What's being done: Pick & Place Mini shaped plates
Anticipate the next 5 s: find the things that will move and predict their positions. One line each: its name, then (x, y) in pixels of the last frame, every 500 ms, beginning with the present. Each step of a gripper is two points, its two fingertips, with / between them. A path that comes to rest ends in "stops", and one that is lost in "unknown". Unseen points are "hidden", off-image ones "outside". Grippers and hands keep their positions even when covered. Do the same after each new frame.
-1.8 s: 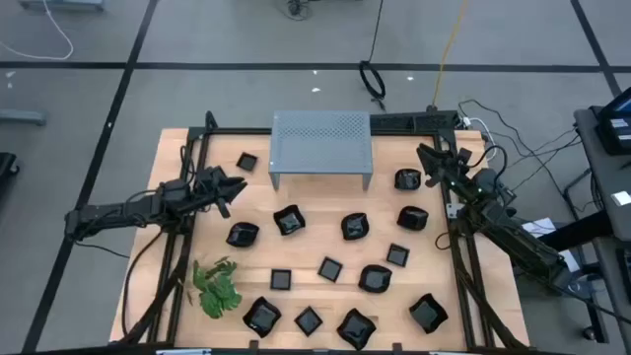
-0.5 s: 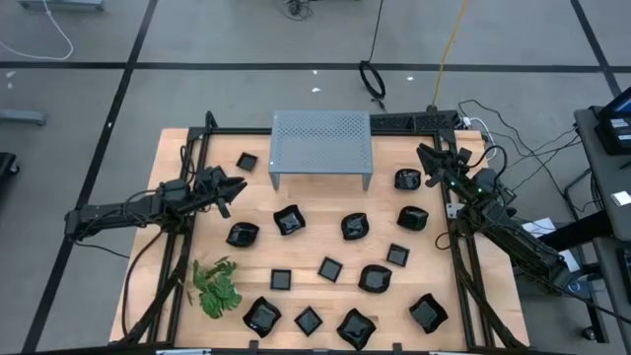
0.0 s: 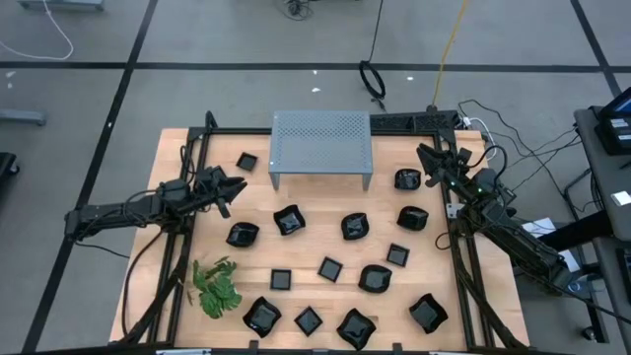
robot's right gripper: (414, 152)/(416, 149) (414, 152)/(416, 149) (414, 152)/(416, 149) (414, 152)/(416, 149) (414, 152)/(416, 149) (417, 149)/(419, 146) (417, 149)/(419, 146) (414, 153)/(416, 149) (406, 161)/(410, 156) (396, 193)/(398, 185) (402, 196)/(402, 188)

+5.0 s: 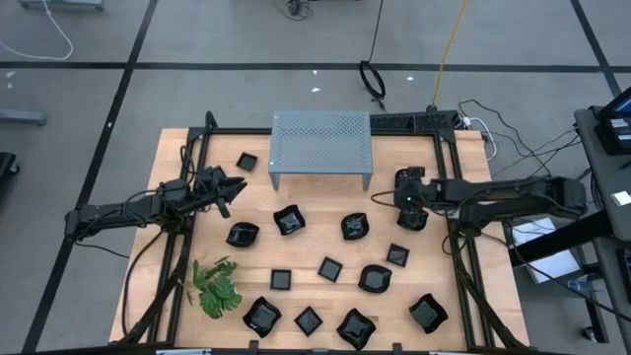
black rounded mini bowl: (407, 179) (407, 179) (404, 179) (386, 158) (366, 138) (353, 138) stops
robot's right gripper: (402, 196)/(402, 188) (398, 195)/(399, 189) (396, 194)/(396, 194) (388, 160)/(388, 160) (357, 149)/(357, 149) (346, 150)/(346, 150) (344, 148)/(345, 145) (342, 161)/(344, 154) (352, 224)/(352, 216) (355, 250)/(353, 240) (352, 247)/(350, 238)

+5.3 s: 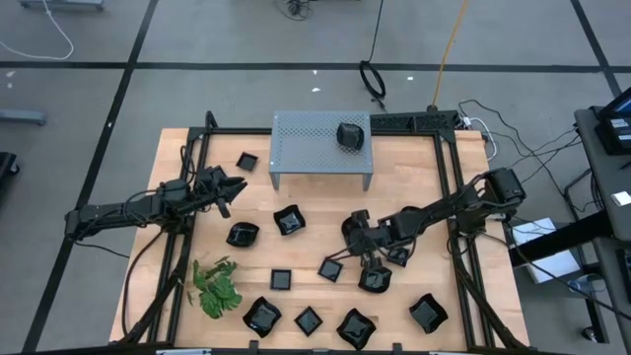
black rounded mini bowl: (355, 228) (348, 224) (354, 169) (362, 129) (359, 122) (353, 124) (352, 128) stops
robot's right gripper: (352, 243)/(351, 242) (345, 237)/(345, 237) (352, 179)/(352, 179) (359, 139)/(359, 139) (361, 142)/(361, 142) (355, 147)/(355, 147) (356, 144)/(356, 144) (356, 148)/(356, 148) (353, 151)/(353, 151) (352, 149)/(352, 148) (353, 146)/(352, 144)

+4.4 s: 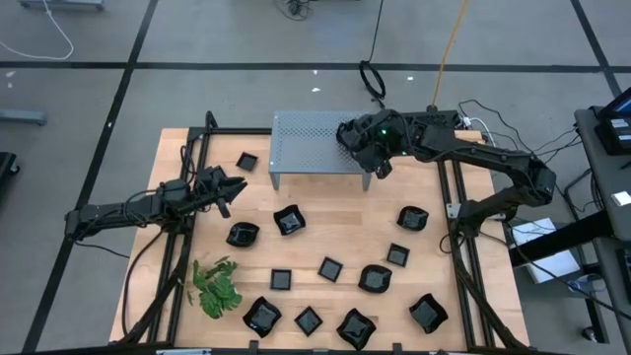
robot's right gripper: (352, 149)/(351, 148) (351, 147)/(350, 146) (353, 148)/(352, 142) (340, 150)/(342, 142) (333, 146)/(340, 133) (339, 142)/(346, 131) (339, 149)/(345, 137) (339, 150)/(344, 138) (341, 146)/(342, 142) (344, 141)/(344, 141) (348, 142)/(348, 142)

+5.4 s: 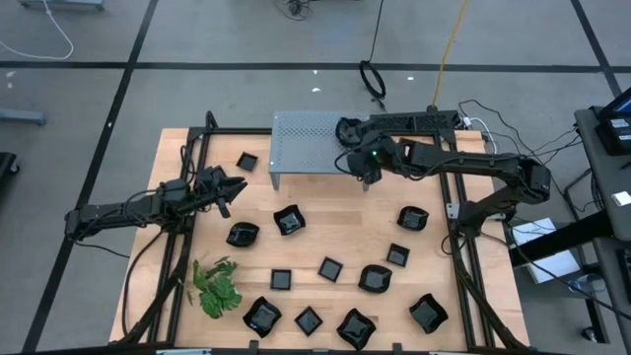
robot's right gripper: (351, 146)/(351, 146) (351, 146)/(351, 144) (345, 153)/(344, 147) (350, 144)/(351, 139) (350, 148)/(351, 143) (347, 145)/(348, 140) (349, 139)/(351, 134) (350, 139)/(352, 134) (363, 153)/(366, 149) (330, 222)/(331, 216) (386, 228)/(388, 223)

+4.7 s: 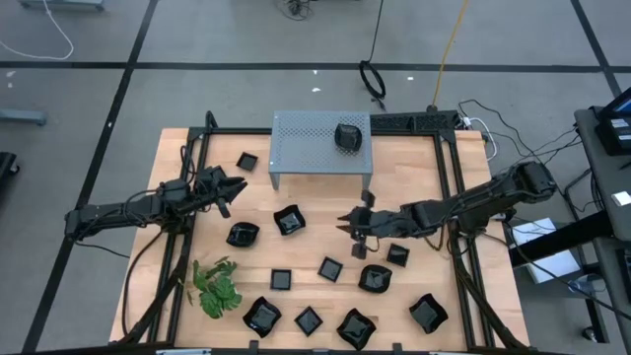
black rounded mini bowl: hidden hidden hidden (412, 216) (409, 209) (407, 206) (402, 195) (389, 171) (376, 147) (359, 114) (351, 114)
robot's right gripper: (338, 226)/(339, 220) (405, 229)/(407, 224) (406, 237)/(409, 227) (405, 232)/(407, 224) (402, 224)/(405, 215) (403, 217)/(404, 215) (401, 215)/(401, 215) (395, 196)/(395, 196) (372, 161)/(372, 161) (357, 131)/(357, 131) (356, 130)/(356, 130)

